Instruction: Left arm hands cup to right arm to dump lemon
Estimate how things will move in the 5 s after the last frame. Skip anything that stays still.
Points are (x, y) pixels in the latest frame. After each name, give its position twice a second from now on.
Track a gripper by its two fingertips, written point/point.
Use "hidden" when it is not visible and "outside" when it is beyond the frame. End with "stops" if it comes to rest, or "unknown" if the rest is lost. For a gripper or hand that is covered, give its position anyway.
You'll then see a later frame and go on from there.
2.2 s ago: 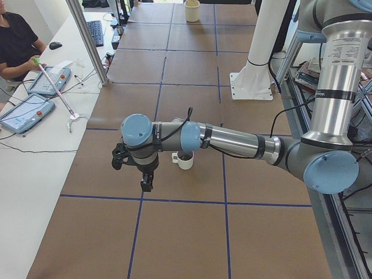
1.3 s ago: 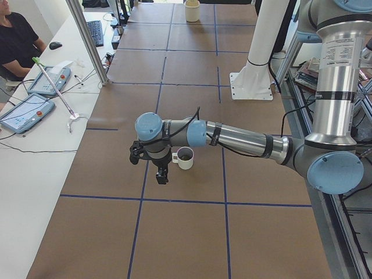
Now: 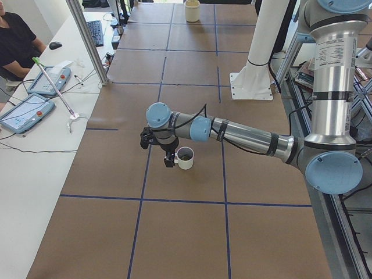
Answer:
white mug: (184, 159) (184, 159) (183, 155) (178, 143) (174, 129) (175, 100) (174, 78) (171, 70) (174, 65) (179, 62) (184, 58)
robot's left gripper: (173, 165)/(176, 147) (183, 168)/(185, 151) (187, 169)/(189, 154) (188, 168)/(188, 160) (175, 135)/(175, 135) (174, 99)/(174, 98) (178, 79)/(178, 79) (174, 72)/(174, 72) (179, 63)/(179, 63) (185, 61)/(184, 60) (191, 58)/(190, 57)
robot's right gripper: (201, 1)/outside (201, 1)/outside (201, 1)/outside (198, 7)/(194, 3) (188, 19)/(184, 15) (183, 31)/(179, 27) (183, 42)/(178, 37) (191, 47)/(185, 42) (197, 50)/(191, 44) (199, 53)/(193, 45) (201, 55)/(195, 47)

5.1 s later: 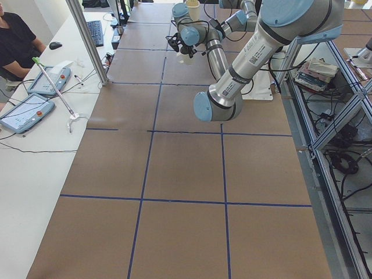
white mug: (185, 58) (188, 56) (190, 54) (193, 52) (194, 52) (194, 51) (194, 51) hidden hidden hidden (180, 8)
robot's left gripper: (191, 58)/(191, 57) (195, 56)/(195, 55) (197, 53)/(197, 53) (199, 52)/(199, 52) (200, 51)/(200, 51) (201, 51)/(200, 50) (204, 53)/(199, 47) (206, 53)/(197, 43) (204, 55)/(196, 45) stops
robot's right gripper: (201, 55)/(195, 47) (201, 56)/(195, 47) (201, 56)/(195, 48) (201, 57)/(195, 48) (201, 58)/(195, 49) (200, 58)/(195, 49) (200, 58)/(194, 50) (198, 57)/(193, 48) (189, 40)/(186, 31) (184, 23)/(183, 18) (181, 13)/(181, 10)

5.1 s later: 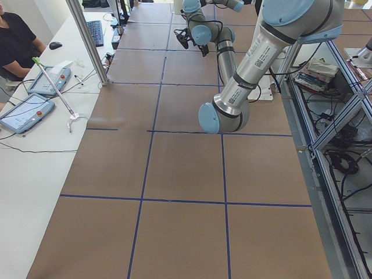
white mug: (180, 8) hidden hidden hidden hidden hidden hidden hidden hidden hidden (176, 14)
robot's right gripper: (181, 11)/(181, 9) (180, 5)/(181, 5) outside/(187, 2) outside outside outside outside outside outside/(187, 3) outside/(182, 8) (175, 12)/(177, 16)

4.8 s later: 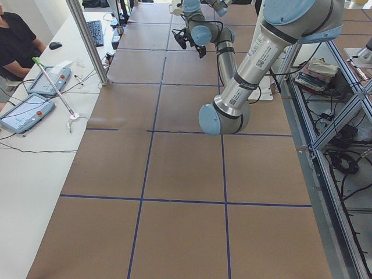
white mug: (177, 8) (174, 23) (171, 39) (173, 46) (176, 51) (179, 55) (179, 54) (180, 53) (182, 53) (185, 64) (182, 93)
robot's left gripper: (201, 58)/(193, 47) (199, 57)/(190, 46) (194, 54)/(186, 43) (188, 51)/(182, 40) (186, 54)/(180, 44) (186, 58)/(181, 49) (185, 57)/(183, 54) (184, 55)/(184, 55) (186, 52)/(185, 51) (189, 66)/(189, 66) (188, 98)/(188, 97)
robot's right gripper: (177, 6)/(179, 13) (171, 21)/(171, 22) (171, 43)/(170, 40) (178, 58)/(176, 51) (182, 62)/(180, 54) (183, 62)/(180, 53) (183, 61)/(180, 53) (184, 62)/(181, 53) (184, 65)/(181, 55) (181, 65)/(178, 55) (171, 52)/(167, 44)

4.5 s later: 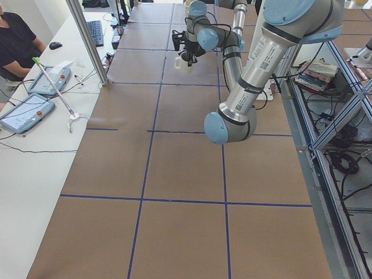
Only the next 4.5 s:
white mug: (185, 64) (182, 93) (180, 122) (178, 151) (178, 155) (179, 156) (180, 157) (180, 157) hidden hidden
robot's left gripper: (189, 66)/(189, 66) (188, 98)/(188, 97) (184, 132)/(184, 131) (178, 156)/(179, 155) (181, 161)/(181, 160) (177, 158)/(177, 144) (167, 162)/(170, 144) (173, 185)/(178, 165) (178, 187)/(181, 166) (177, 185)/(180, 165)
robot's right gripper: (181, 65)/(178, 55) (171, 52)/(167, 44) (167, 27)/(164, 21) (175, 11)/(172, 5) (181, 10)/(178, 5) (185, 9)/(182, 5) (194, 7)/(192, 3) (200, 4)/outside outside outside

